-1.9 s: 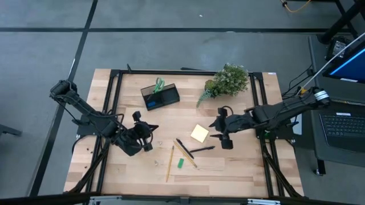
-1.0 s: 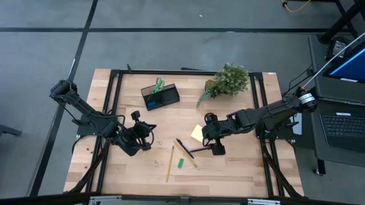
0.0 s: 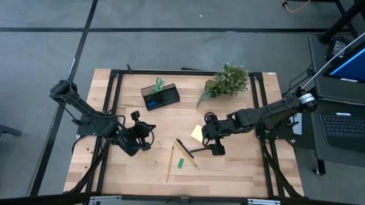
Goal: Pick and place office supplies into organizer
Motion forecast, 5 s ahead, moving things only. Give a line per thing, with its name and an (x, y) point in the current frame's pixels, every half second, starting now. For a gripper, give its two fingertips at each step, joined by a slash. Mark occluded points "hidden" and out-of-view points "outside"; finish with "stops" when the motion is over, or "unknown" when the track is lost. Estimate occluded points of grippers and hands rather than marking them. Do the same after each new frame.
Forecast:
robot's right gripper: (204, 147)/(202, 133) (203, 144)/(202, 130) (202, 139)/(203, 125) (203, 140)/(205, 126) (202, 142)/(203, 129) (201, 142)/(203, 130) (200, 139)/(204, 128) (200, 138)/(204, 128) (201, 137)/(205, 126) (200, 139)/(205, 129) (201, 137)/(204, 130)

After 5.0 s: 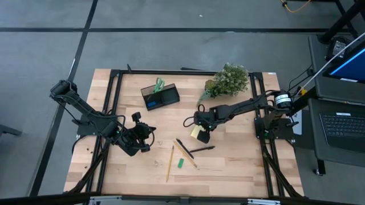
yellow sticky note pad: (200, 134) (197, 137) (196, 137) (194, 133) (192, 129) (188, 122) (182, 108) (178, 94) (175, 91) (172, 90) (171, 91)
robot's right gripper: (201, 137)/(204, 130) (202, 135)/(203, 134) (202, 134)/(202, 134) (202, 129)/(202, 129) (199, 126)/(199, 126) (192, 119)/(192, 119) (188, 106)/(188, 105) (183, 91)/(183, 91) (179, 91)/(179, 91) (176, 88)/(176, 88) (173, 90)/(173, 90)

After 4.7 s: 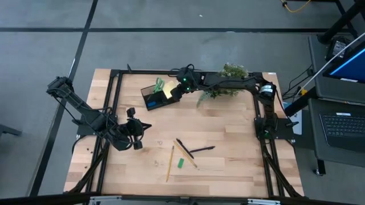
yellow sticky note pad: (171, 89) (171, 92) (170, 95) stops
robot's left gripper: (152, 126)/(152, 126) (152, 126)/(152, 126) (152, 126)/(152, 127) (152, 127)/(152, 127) (152, 127)/(152, 127) (151, 125)/(151, 125) (157, 140)/(157, 140) (157, 146)/(157, 146) stops
robot's right gripper: (176, 88)/(176, 88) (173, 92)/(173, 92) (175, 95)/(175, 95) (174, 95)/(176, 93) (173, 95)/(174, 94) (184, 87)/(184, 87) (192, 109)/(192, 109) (202, 138)/(202, 138) (211, 143)/(211, 142) (208, 150)/(207, 144) (207, 154)/(206, 147)

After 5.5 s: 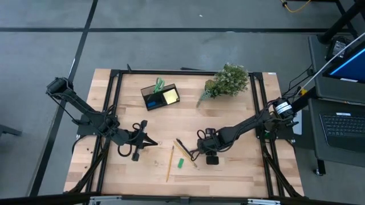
black pen: (202, 149) (201, 148) (200, 142) (196, 135) (189, 128) (181, 124) (177, 126) (174, 128) (175, 126) (177, 120) (178, 109)
robot's left gripper: (158, 145)/(158, 145) (158, 144)/(158, 144) (160, 140)/(160, 141) (163, 133)/(163, 134) (168, 131)/(168, 132) (171, 128)/(171, 132) (174, 129)/(173, 132) (175, 125)/(175, 129) (176, 127)/(175, 130) (177, 122)/(177, 123) (178, 108)/(178, 109)
robot's right gripper: (205, 151)/(205, 147) (205, 148)/(205, 148) (205, 143)/(205, 142) (200, 135)/(200, 134) (193, 127)/(193, 126) (187, 120)/(186, 119) (182, 123)/(181, 122) stops

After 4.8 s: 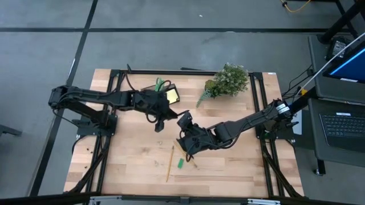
black pen: (177, 116) (179, 98) (168, 92) (156, 89) (147, 87) (146, 89) (149, 92) (151, 93) stops
robot's left gripper: (178, 115)/(178, 116) (180, 98)/(180, 98) (173, 92)/(173, 93) (158, 87)/(158, 87) (147, 85)/(148, 85) (147, 87)/(148, 88) (147, 87)/(149, 89) (148, 86)/(150, 88) (160, 101)/(160, 102) (164, 126)/(164, 126) (158, 138)/(158, 138)
robot's right gripper: (178, 123)/(178, 122) (184, 130)/(184, 130) (191, 129)/(191, 129) (192, 131)/(192, 131) (186, 133)/(186, 133) (184, 133)/(184, 133) (183, 134)/(183, 133) (183, 134)/(183, 133) (183, 134)/(183, 133) (186, 139)/(186, 139) (186, 143)/(186, 143)

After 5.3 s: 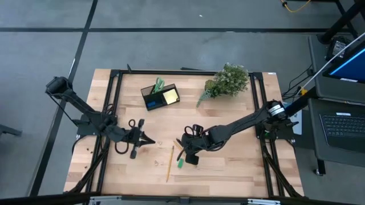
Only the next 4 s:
black pen: (185, 149) (185, 149) (185, 149) (185, 148) (186, 148) (190, 135) (187, 128) (183, 134) (184, 142)
yellow pencil: (170, 164) (170, 164) (170, 164) (169, 167) (167, 171) stops
robot's left gripper: (155, 143)/(155, 143) (155, 143)/(155, 143) (155, 143)/(155, 143) (155, 143)/(155, 143) (155, 142)/(155, 142) (156, 139)/(156, 139) (157, 138)/(157, 139) (162, 132)/(162, 133) (168, 133)/(167, 139)
robot's right gripper: (186, 146)/(186, 145) (185, 150)/(187, 146) (186, 152)/(187, 148) (188, 151)/(189, 147) (189, 149)/(189, 148) (191, 135)/(192, 134) (190, 127)/(191, 127) (181, 135)/(181, 134) (180, 146)/(180, 145)

